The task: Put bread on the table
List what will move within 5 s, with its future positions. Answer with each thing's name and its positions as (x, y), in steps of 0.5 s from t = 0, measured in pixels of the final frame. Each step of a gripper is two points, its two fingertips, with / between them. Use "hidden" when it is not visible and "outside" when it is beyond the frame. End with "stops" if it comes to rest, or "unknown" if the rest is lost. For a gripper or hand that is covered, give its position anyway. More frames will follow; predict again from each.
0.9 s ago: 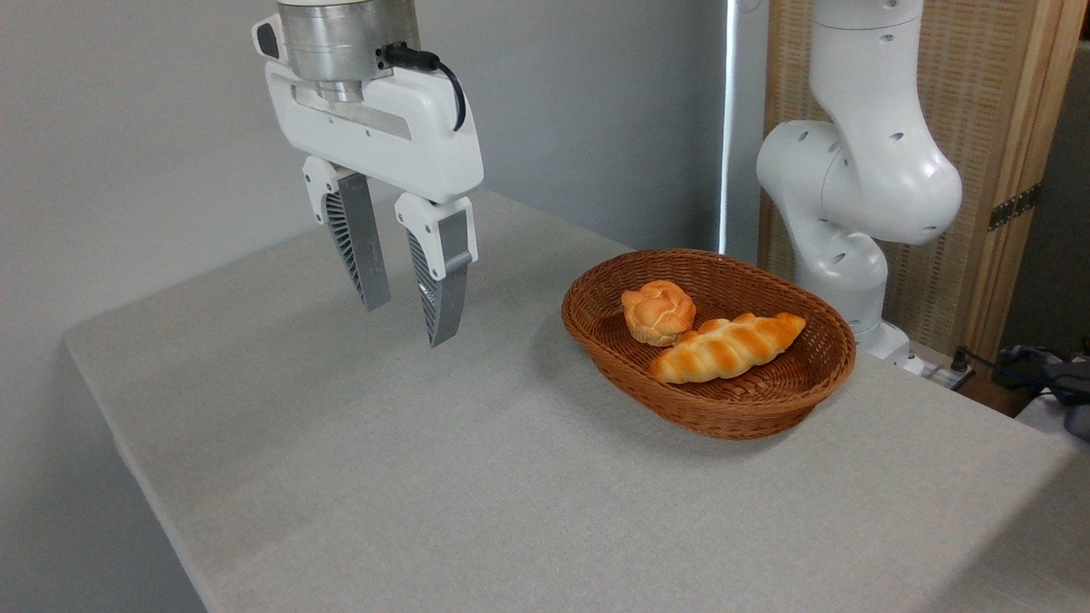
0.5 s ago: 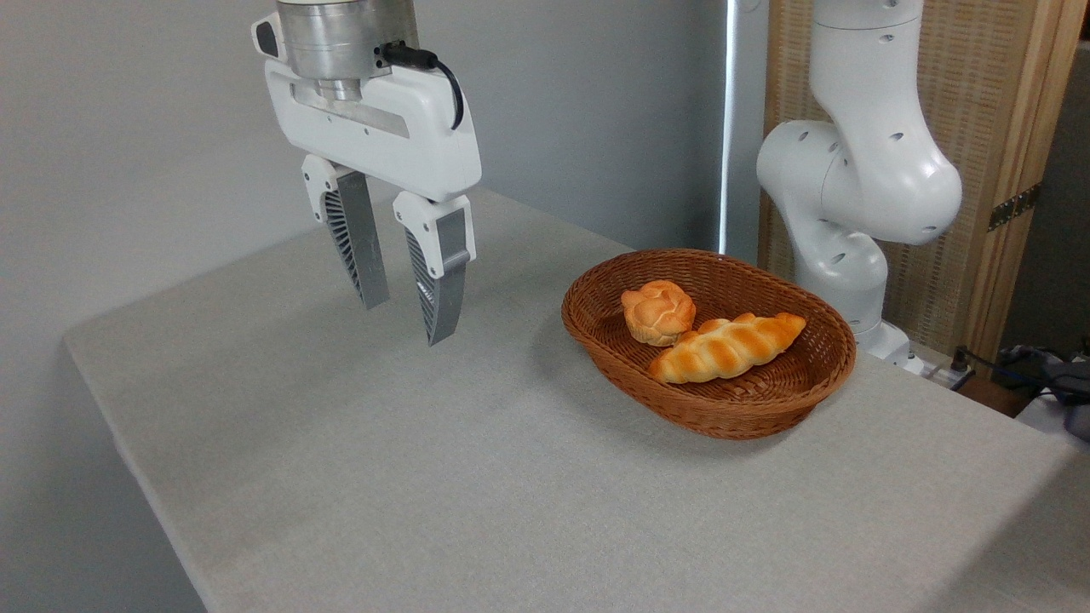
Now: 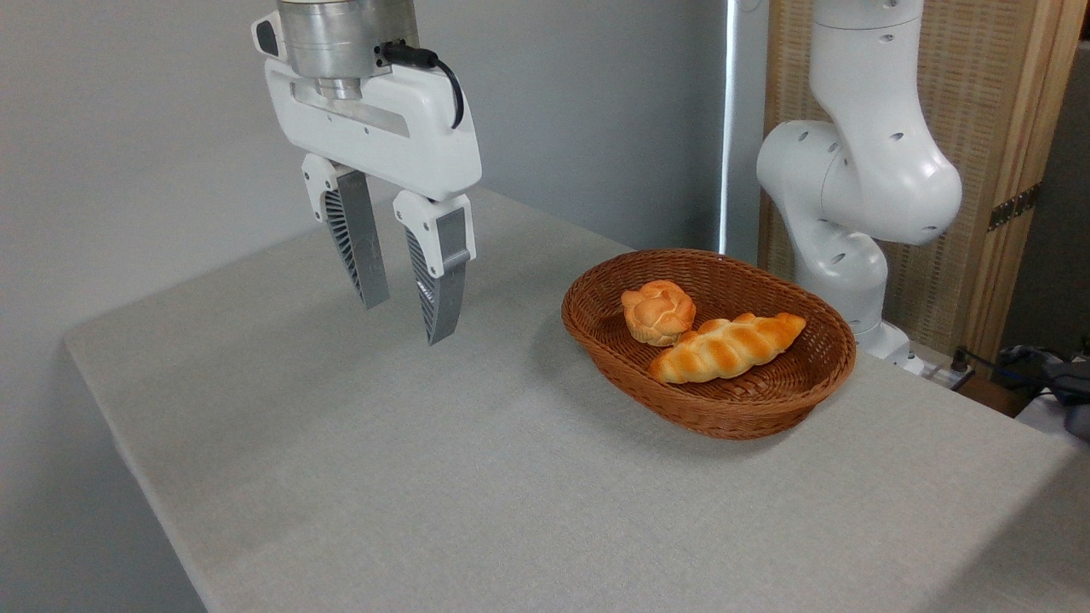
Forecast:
round bread roll: (659, 313) (659, 313) (659, 313) (659, 313) (659, 313) (659, 313) (659, 314) (657, 315) (656, 316) (660, 315) (647, 290)
robot gripper: (376, 303)/(439, 339) (376, 303)/(439, 339) (433, 286)/(497, 318) (535, 257)/(588, 289) (589, 270)/(635, 304) (635, 283)/(674, 316) (645, 291)/(680, 321) (646, 297)/(681, 327) (647, 300)/(674, 326) (652, 300)/(673, 323) (640, 274)/(660, 297)

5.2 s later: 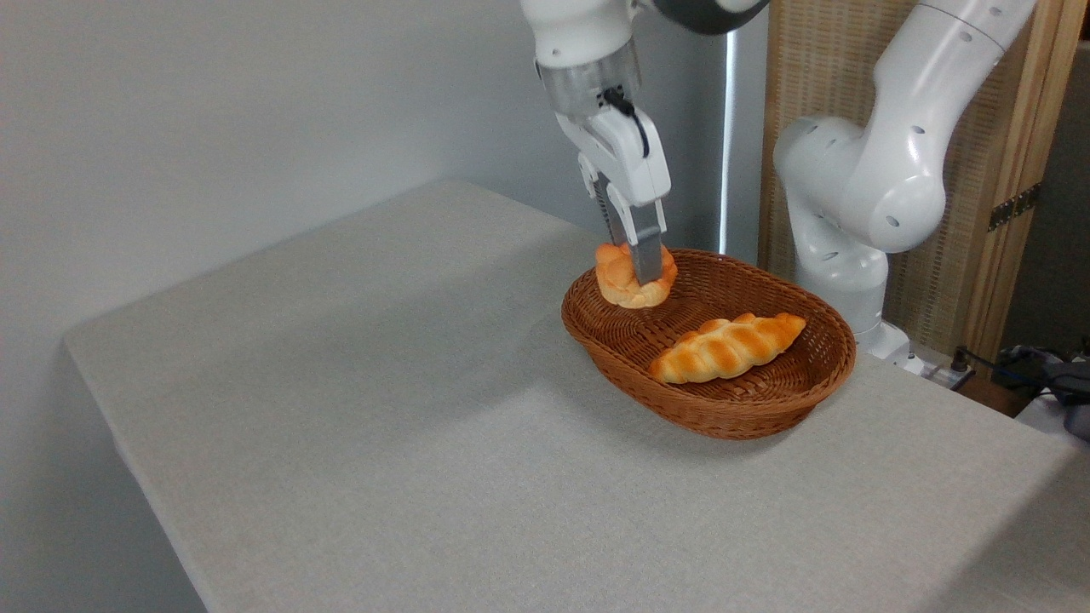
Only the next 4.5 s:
round bread roll: (635, 274) (494, 308) (450, 395) (435, 398) (420, 402) (410, 404) stops
robot gripper: (628, 259)/(649, 281) (490, 293)/(508, 318) (448, 376)/(462, 405) (428, 349)/(449, 383) (409, 323)/(437, 361) (407, 282)/(447, 320) (416, 255)/(467, 291) (408, 253)/(457, 288) (410, 259)/(461, 293) (412, 264)/(466, 299)

